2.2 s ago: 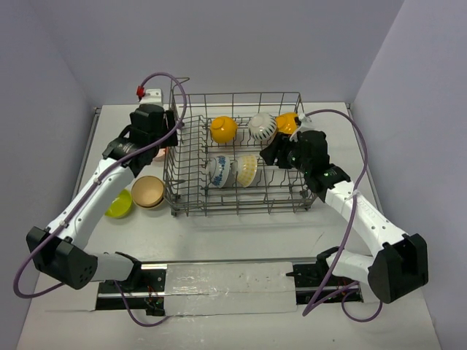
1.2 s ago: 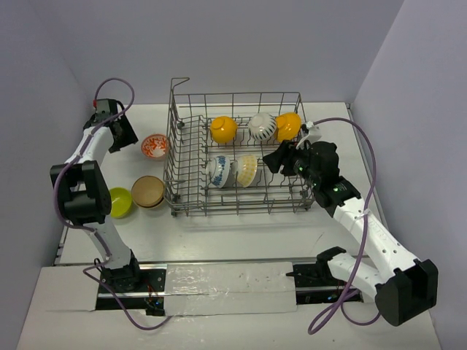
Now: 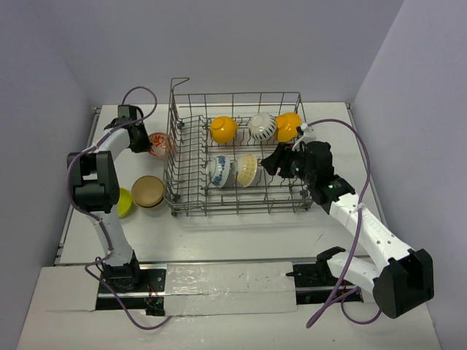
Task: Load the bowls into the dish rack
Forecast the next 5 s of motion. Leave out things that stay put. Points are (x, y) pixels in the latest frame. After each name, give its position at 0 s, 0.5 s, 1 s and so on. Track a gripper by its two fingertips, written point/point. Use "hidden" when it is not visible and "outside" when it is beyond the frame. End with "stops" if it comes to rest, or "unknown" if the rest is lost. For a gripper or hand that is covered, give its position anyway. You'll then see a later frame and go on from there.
orange-and-white patterned bowl: (158, 145) (144, 136) (132, 125) (129, 105) (178, 105) (212, 127) (225, 142) (230, 148) (231, 149) stops
robot's left gripper: (149, 150)/(150, 149) (135, 146)/(136, 145) (118, 132)/(119, 131) (117, 111)/(118, 110) (164, 96)/(166, 96) (202, 131)/(204, 131) (211, 140)/(212, 141) (219, 146)/(220, 146) stops
robot's right gripper: (262, 161)/(276, 161) (261, 162)/(275, 162) (261, 163)/(275, 163) (259, 166)/(273, 166) (269, 150)/(284, 148) (248, 146)/(264, 134) (217, 173)/(229, 159) (213, 172)/(224, 159) (219, 173)/(228, 162) (221, 168)/(227, 161) (221, 169)/(225, 165)

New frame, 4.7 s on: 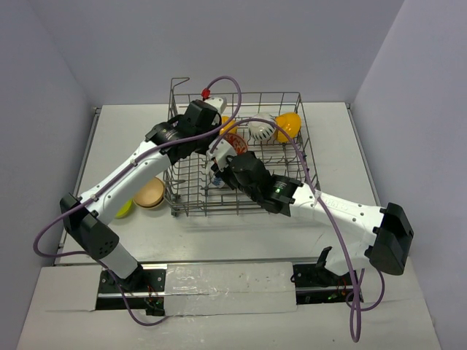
orange-and-white patterned bowl: (231, 149) (232, 153) (233, 155) (235, 156) (238, 157) (242, 158) (246, 158) (248, 159) (247, 159) (246, 160) (249, 156)
robot's left gripper: (216, 147)/(217, 147) (218, 148)/(220, 149) (220, 149)/(221, 149) (222, 150)/(224, 150) (227, 150)/(231, 151) (228, 150)/(237, 152) (233, 151)/(246, 152) (235, 146)/(250, 148) (236, 139)/(252, 141) (220, 130)/(237, 131) (177, 117)/(197, 116)
robot's right gripper: (221, 169)/(227, 163) (222, 170)/(225, 166) (222, 170)/(225, 167) (223, 170)/(225, 168) (226, 170)/(227, 169) (227, 169)/(228, 168) (230, 170)/(232, 169) (233, 168)/(234, 167) (232, 170)/(234, 169) (233, 172)/(234, 171) (229, 173)/(230, 172)

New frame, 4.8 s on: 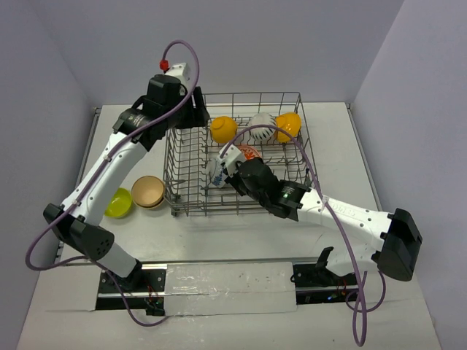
orange-and-white patterned bowl: (245, 160) (256, 149) (266, 144) (273, 151) (277, 151) (275, 154) (273, 160) (272, 161) (271, 161) stops
robot's left gripper: (191, 117)/(209, 116) (167, 134)/(186, 133) (163, 149)/(173, 149) (168, 148)/(168, 148) stops
robot's right gripper: (232, 174)/(233, 173) (236, 155)/(237, 154) (262, 147)/(263, 146) (275, 148)/(276, 148) (280, 148)/(280, 148) (278, 151)/(278, 151) (276, 154)/(276, 154) (274, 155)/(274, 156) (273, 155)/(273, 155) (273, 153)/(273, 154) (273, 150)/(273, 150)

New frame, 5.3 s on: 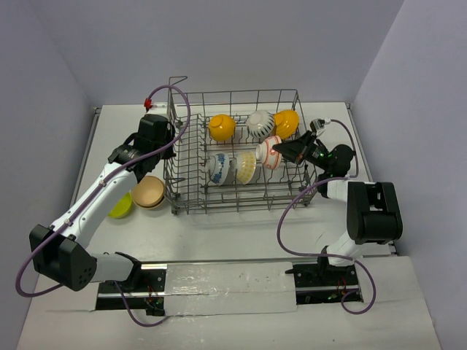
orange-and-white patterned bowl: (269, 152) (268, 156) (267, 155) (267, 154) (267, 154) (268, 155) (270, 160) (269, 164) stops
robot's right gripper: (273, 146)/(273, 146) (271, 148)/(271, 149) (270, 147)/(270, 148) (270, 148)/(270, 148) (271, 147)/(271, 148) (272, 147)/(272, 148) (273, 152)/(275, 153) (276, 152)/(280, 154) (279, 153)/(285, 155) (278, 139)/(286, 139) (272, 145)/(281, 145)

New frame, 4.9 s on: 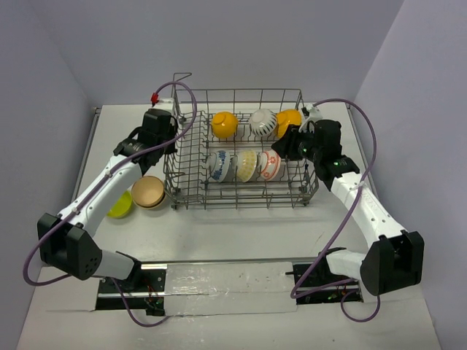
tan bowl: (148, 191) (148, 191) (148, 191) (148, 191) (148, 191) (148, 191) (147, 191) (147, 190) (147, 189) (147, 185) (149, 173)
pale floral bowl: (149, 195) (149, 195) (149, 195) (149, 195) (149, 195) (149, 195) (148, 195) (148, 194) (148, 192) (148, 188) (150, 176)
robot's left gripper: (168, 142)/(170, 142) (159, 149)/(174, 150) (143, 121)/(163, 120) (115, 144)/(133, 139) (119, 173)/(133, 169) (128, 180)/(139, 176) (133, 186)/(142, 183) (136, 188)/(144, 186) (142, 184)/(151, 183) (142, 181)/(152, 179) (145, 165)/(155, 162)

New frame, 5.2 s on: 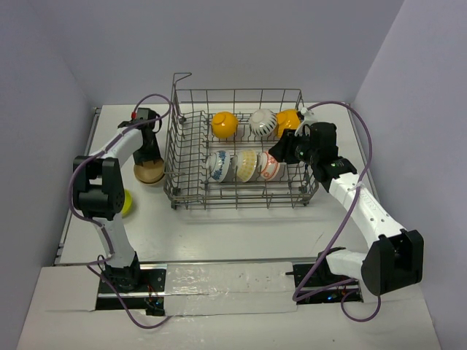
tan bowl: (150, 169) (150, 168) (150, 168) (150, 167) (152, 166) (152, 165) (151, 161) (145, 147) (131, 148) (124, 153) (125, 156)
robot's left gripper: (143, 165)/(154, 162) (131, 157)/(143, 153) (128, 168)/(138, 165) (134, 171)/(140, 169) (138, 169)/(139, 169) (138, 169)/(139, 168) (135, 163)/(136, 163) (128, 148)/(129, 148) (105, 149)/(106, 149) (110, 158)/(110, 158) (109, 165)/(110, 165)

